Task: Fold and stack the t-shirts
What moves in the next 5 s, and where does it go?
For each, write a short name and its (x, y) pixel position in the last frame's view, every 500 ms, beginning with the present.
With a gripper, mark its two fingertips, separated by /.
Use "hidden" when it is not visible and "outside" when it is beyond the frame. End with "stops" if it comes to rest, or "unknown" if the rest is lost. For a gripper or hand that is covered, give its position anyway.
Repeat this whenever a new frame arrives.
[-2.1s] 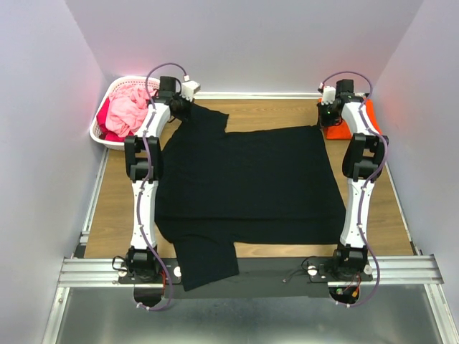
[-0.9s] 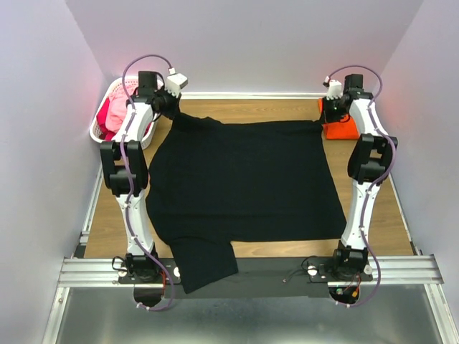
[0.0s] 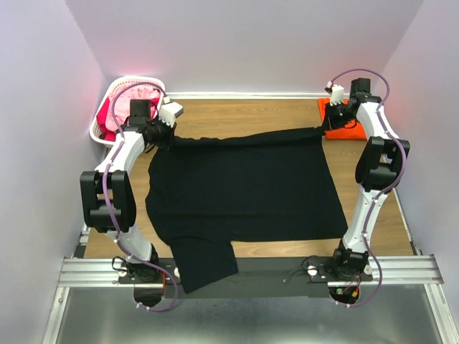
robot's left gripper: (174, 142)/(174, 142) (175, 156)/(175, 156) (172, 167)/(172, 167) (169, 150)/(177, 154) (166, 152)/(174, 156) (167, 159)/(171, 161) (168, 147)/(168, 147) (163, 139)/(170, 143) (162, 149)/(169, 152) (164, 155)/(171, 157) (168, 157)/(170, 158)
robot's right gripper: (321, 130)/(321, 130) (322, 133)/(322, 133) (322, 142)/(322, 142) (322, 144)/(322, 144) (322, 144)/(322, 144) (322, 144)/(322, 144) (323, 142)/(323, 142) (324, 135)/(324, 135) stops

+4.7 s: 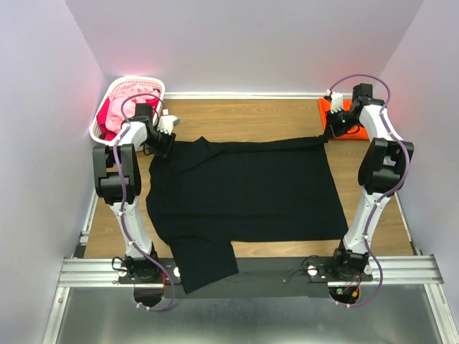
robot's left gripper: (165, 156)/(171, 159) (170, 158)/(170, 158) (164, 136)/(164, 136) (161, 130)/(161, 130) (158, 126)/(158, 126) (158, 140)/(158, 140) (171, 166)/(171, 166) (173, 171)/(173, 171) (178, 176)/(178, 176) (186, 174)/(186, 174) (194, 177)/(194, 177)
robot's right gripper: (323, 138)/(323, 138) (323, 138)/(323, 138) (323, 138)/(323, 138) (324, 135)/(324, 135) (323, 134)/(323, 134) (324, 134)/(324, 134) (323, 144)/(323, 144) (323, 151)/(323, 151) stops

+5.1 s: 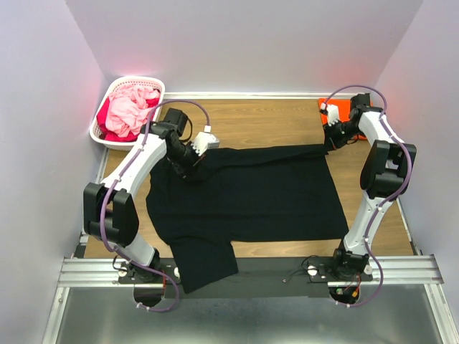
robot's left gripper: (195, 179)/(195, 179) (198, 187)/(198, 187) (195, 195)/(195, 195) (191, 199)/(191, 199) (193, 176)/(193, 176) (192, 170)/(192, 170) (189, 174)/(189, 174) (186, 191)/(186, 191) (191, 181)/(193, 189) (200, 166)/(205, 174) (209, 177)/(209, 177)
robot's right gripper: (323, 151)/(323, 151) (323, 151)/(323, 151) (325, 152)/(325, 152) (325, 157)/(325, 157) (326, 151)/(326, 151) (327, 150)/(327, 150) (327, 153)/(327, 153) (326, 158)/(326, 158) (324, 156)/(333, 151) (322, 154)/(328, 151) (322, 156)/(327, 153)

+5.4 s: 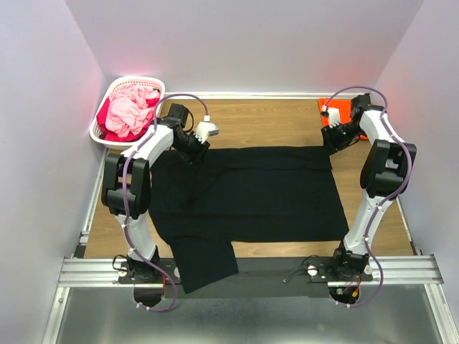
black t-shirt: (239, 201) (239, 201) (239, 201) (239, 201) (240, 200) (241, 192) (241, 179) (240, 173) stops
robot's left gripper: (198, 162)/(203, 167) (200, 169)/(202, 171) (214, 180)/(214, 180) (226, 195)/(227, 199) (180, 146)/(186, 150) (168, 157)/(173, 160) (171, 129)/(178, 133) (170, 124)/(180, 138) (179, 204)/(179, 215) (178, 202)/(178, 213) (182, 204)/(182, 217)
robot's right gripper: (322, 156)/(327, 153) (322, 157)/(327, 154) (322, 155)/(328, 153) (322, 154)/(327, 151) (307, 156)/(310, 154) (311, 154)/(314, 152) (304, 136)/(315, 130) (311, 141)/(326, 129) (326, 209)/(331, 201) (332, 214)/(335, 207) (338, 210)/(338, 209)

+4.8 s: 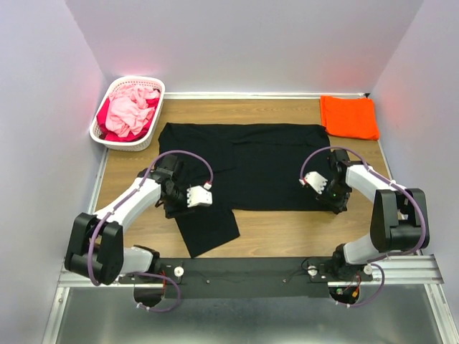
black t-shirt: (240, 173) (240, 173) (240, 172) (240, 171) (240, 167) (240, 163) (241, 160) stops
robot's left gripper: (180, 204)/(180, 217) (183, 210)/(183, 215) (180, 206)/(180, 206) (177, 201)/(177, 201) (173, 192)/(173, 192) (173, 161)/(173, 161) (175, 156)/(175, 156) (176, 156)/(176, 156) (177, 154)/(177, 154) (173, 147)/(175, 154) (148, 163)/(156, 173)
robot's right gripper: (335, 213)/(338, 208) (338, 209)/(338, 209) (339, 205)/(339, 205) (341, 199)/(341, 199) (342, 195)/(342, 195) (335, 172)/(335, 172) (331, 161)/(331, 161) (328, 158)/(328, 158) (327, 158)/(327, 158) (324, 154)/(332, 143) (331, 163)/(342, 159)

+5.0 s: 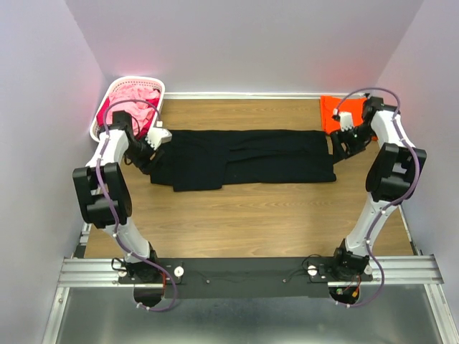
robot's left gripper: (148, 163)/(157, 173) (156, 175)/(162, 181) (160, 181)/(160, 181) (158, 188)/(159, 188) (153, 175)/(157, 183) (174, 198)/(176, 206) (176, 194)/(179, 203) (177, 194)/(179, 203) (179, 199)/(179, 199) (178, 176)/(178, 176) (175, 144)/(175, 144)
robot's right gripper: (331, 163)/(342, 159) (321, 178)/(332, 177) (329, 181)/(331, 181) (335, 186)/(336, 185) (326, 165)/(336, 161) (257, 188)/(263, 185) (227, 205)/(234, 202) (217, 197)/(222, 196) (218, 196)/(218, 196) (215, 180)/(215, 180) (216, 160)/(216, 160)

